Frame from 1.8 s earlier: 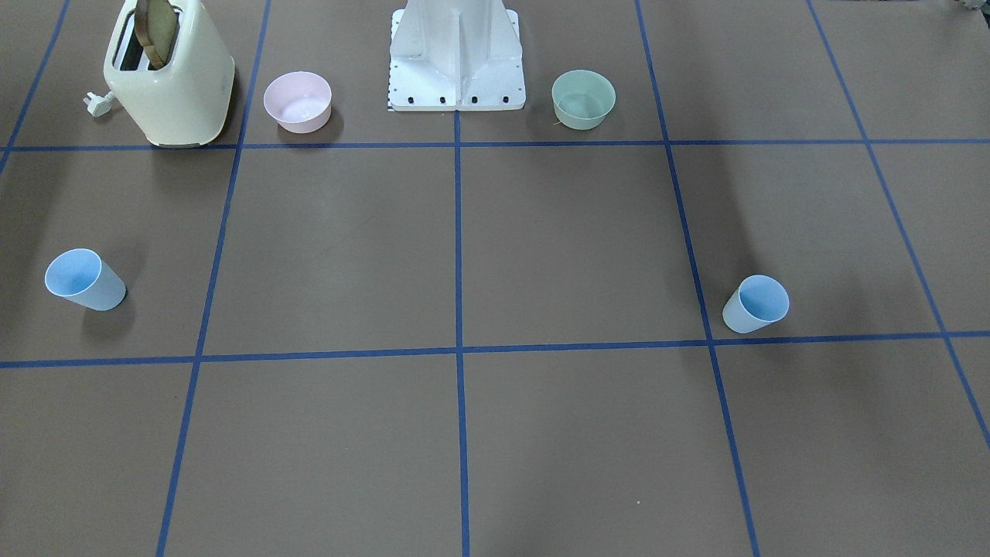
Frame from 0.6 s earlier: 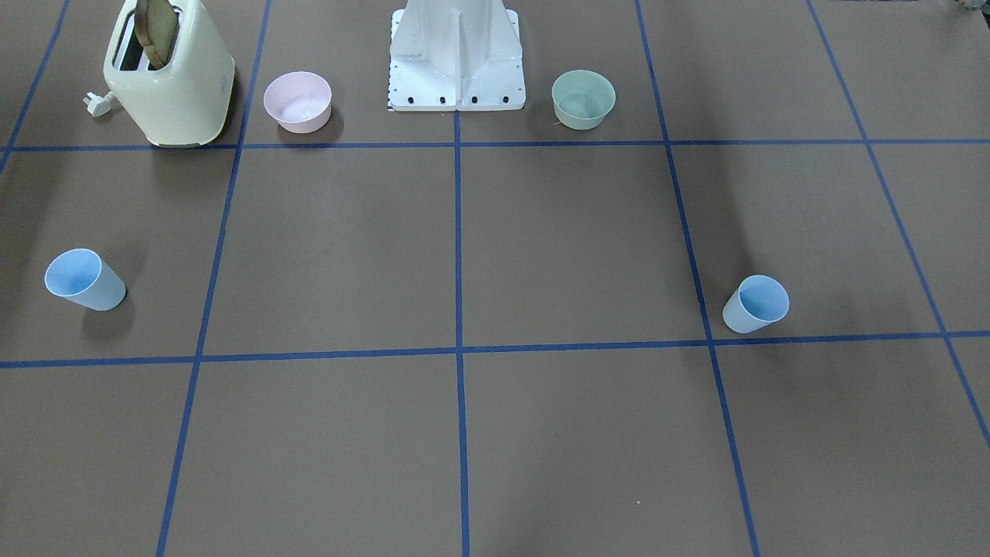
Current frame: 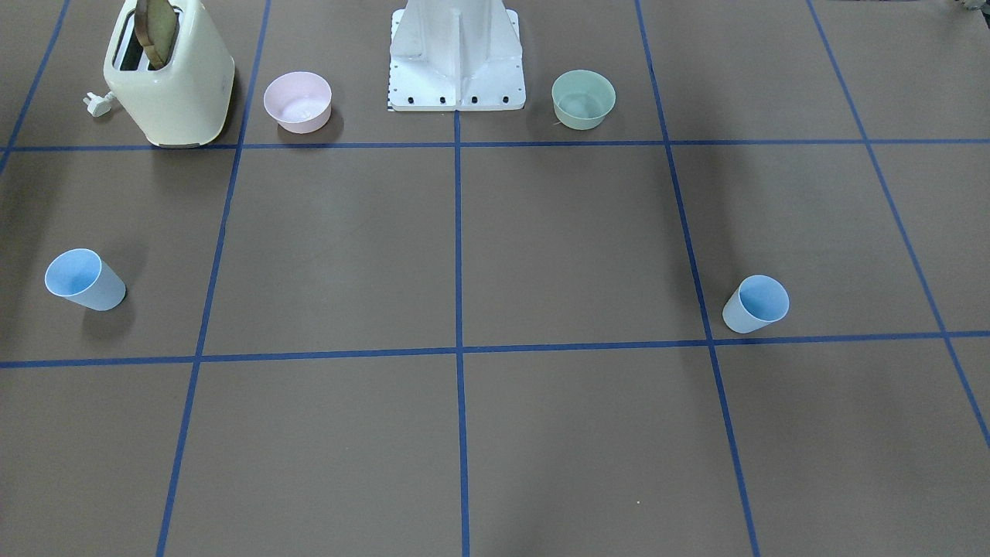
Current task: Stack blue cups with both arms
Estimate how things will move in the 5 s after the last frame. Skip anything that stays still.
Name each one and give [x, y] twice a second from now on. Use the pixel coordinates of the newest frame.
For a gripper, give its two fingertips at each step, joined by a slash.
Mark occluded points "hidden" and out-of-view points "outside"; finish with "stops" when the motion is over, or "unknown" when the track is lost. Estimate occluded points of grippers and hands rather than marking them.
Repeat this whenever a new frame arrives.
light blue cup: [756, 303] [756, 303] [756, 303] [756, 303] [756, 303] [756, 303] [752, 305] [672, 288] [585, 269] [517, 255] [477, 248]
robot's left gripper: outside outside outside [959, 272]/[900, 261] [845, 303]/[787, 296] [808, 313]/[759, 306] [780, 311]/[776, 310] [745, 289]/[744, 289] [641, 279]/[640, 278] [517, 254]/[515, 254] [483, 246]/[482, 246]

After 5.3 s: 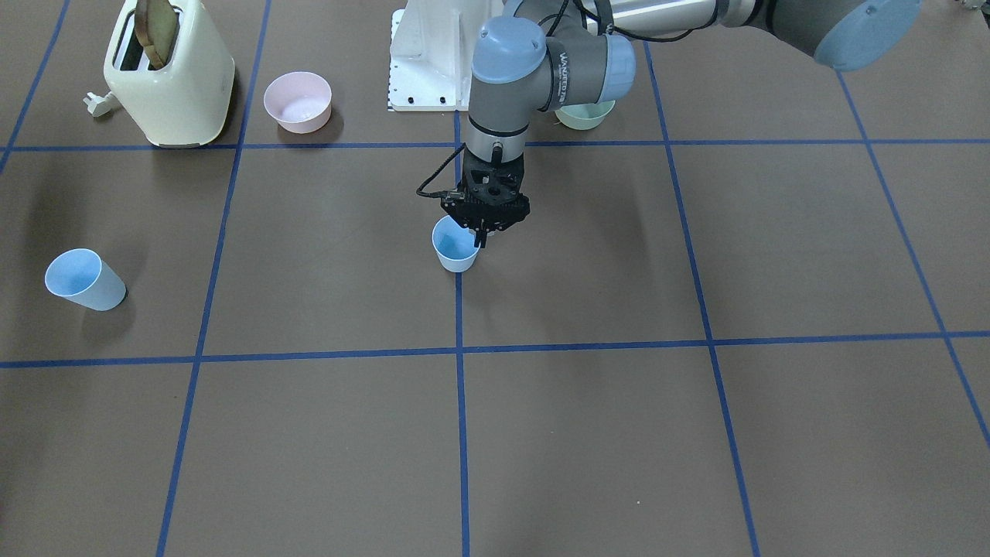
light blue cup: [85, 278] [85, 278] [85, 278] [85, 278] [85, 278] [85, 278] [85, 278] [85, 278] [97, 280] [143, 285] [190, 290]
robot's left gripper: [481, 245]/[480, 244] [486, 243]/[472, 242] [540, 239]/[485, 232] [734, 273]/[667, 261] outside/[934, 242] outside outside stops
robot's right gripper: outside outside outside outside outside [17, 269]/outside [44, 265]/outside [67, 277]/[3, 293] [64, 290]/[36, 298] [71, 286]/[70, 286] [137, 297]/[135, 298]

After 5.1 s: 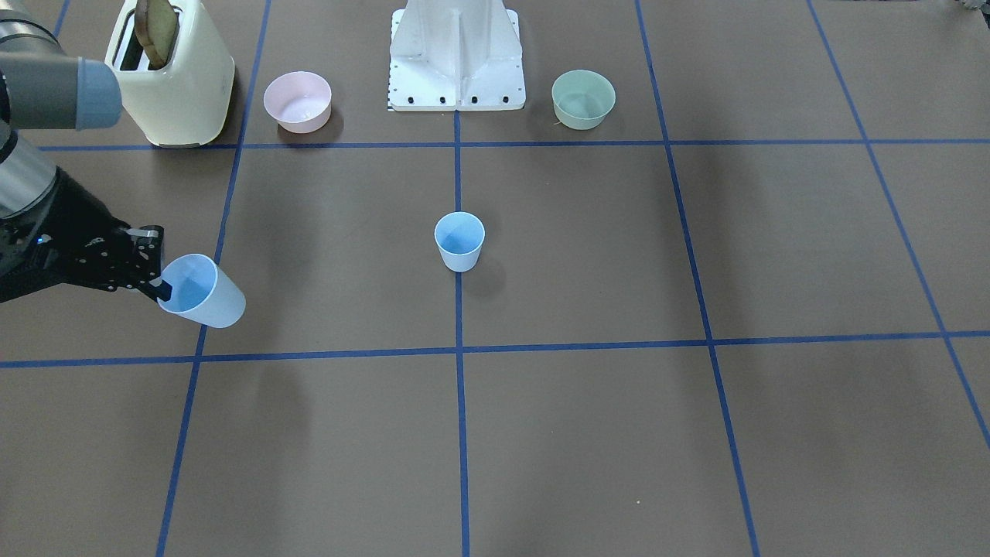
light blue cup: [201, 291] [339, 248] [434, 218] [447, 215] [458, 214] [457, 228] stops
robot's right gripper: [169, 297]/[168, 297] [336, 248]/[334, 248] [416, 207]/[414, 207] [429, 202]/[427, 202] [434, 205]/[432, 205] [438, 217]/[436, 217] [448, 225]/[421, 224] [437, 251]/[375, 246] [280, 315]/[203, 319] [22, 336]/outside outside

